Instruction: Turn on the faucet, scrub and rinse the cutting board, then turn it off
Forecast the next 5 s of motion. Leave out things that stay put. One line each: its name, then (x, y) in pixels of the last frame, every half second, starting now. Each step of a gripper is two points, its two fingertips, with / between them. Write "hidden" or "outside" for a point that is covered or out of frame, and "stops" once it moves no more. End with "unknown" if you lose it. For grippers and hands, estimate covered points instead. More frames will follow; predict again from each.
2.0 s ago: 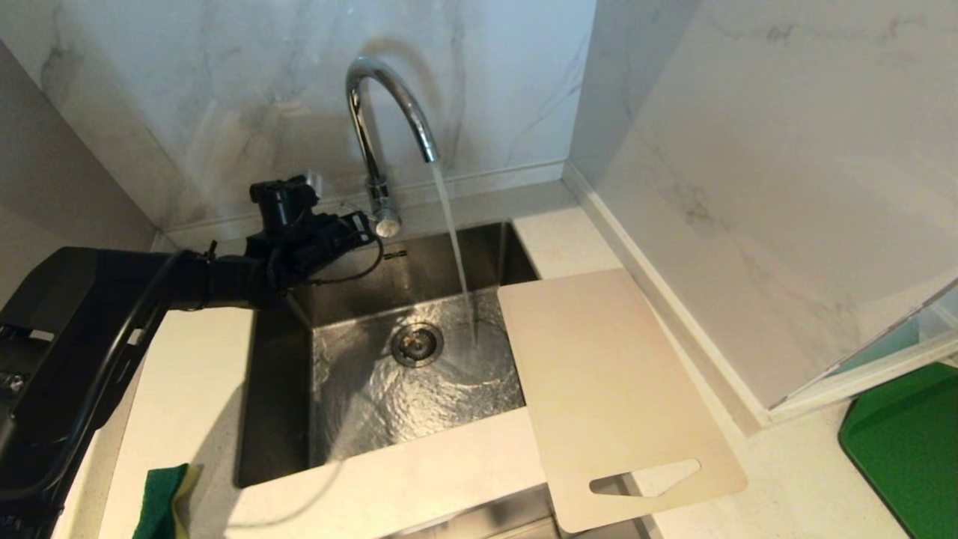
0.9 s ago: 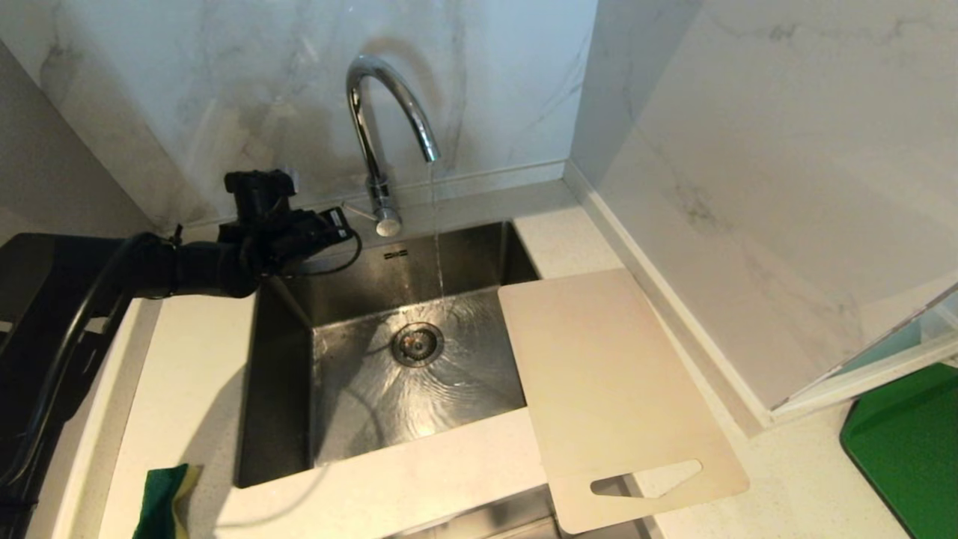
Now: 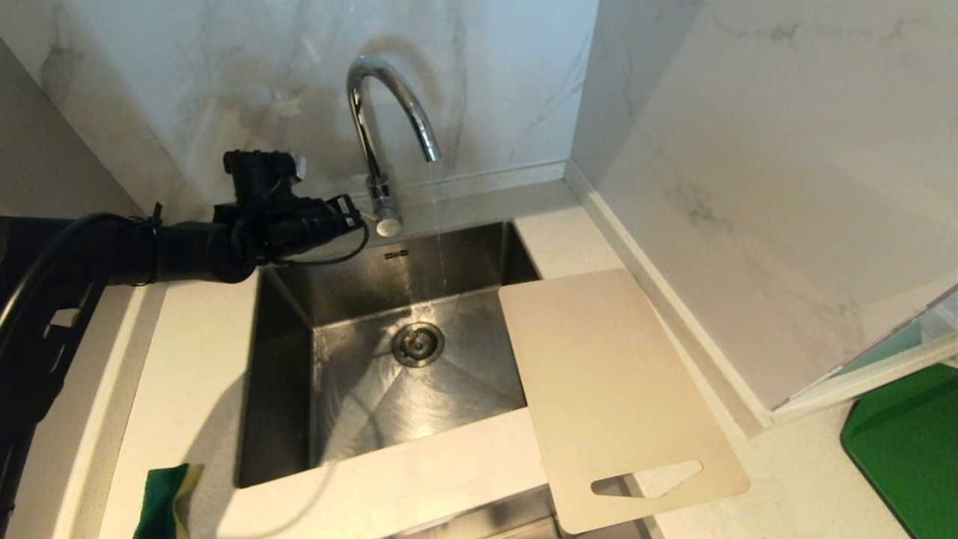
robot's left gripper: (355, 215)/(356, 215) (364, 218)/(364, 218) (369, 214)/(370, 214) (364, 215)/(364, 214) (361, 218)/(362, 217) (360, 219)/(361, 219) (359, 217)/(360, 216) (353, 212)/(354, 212) (351, 212)/(351, 212) (327, 210)/(328, 210) (244, 201)/(246, 201)

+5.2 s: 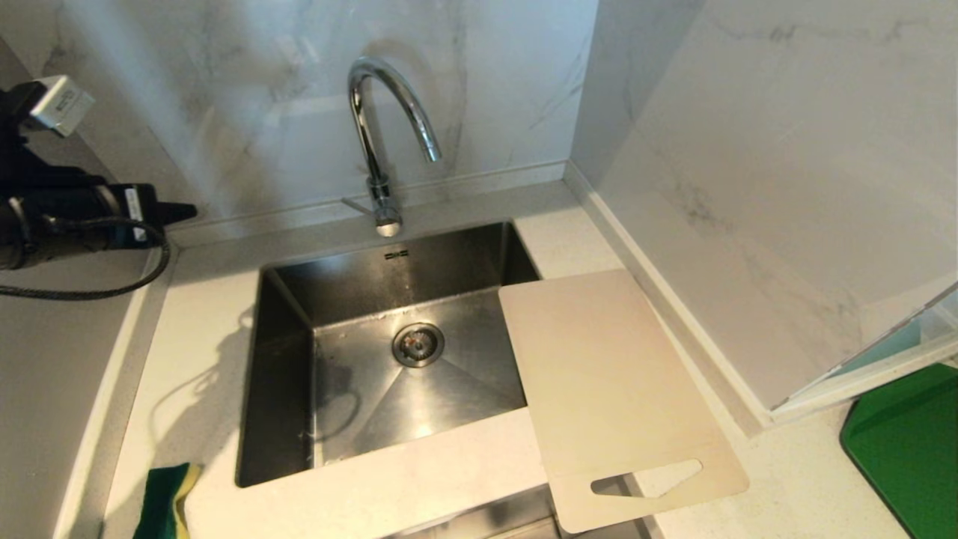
robot's left gripper: (187, 216)/(188, 216) (70, 309)/(71, 309) outside outside outside outside outside outside outside outside outside

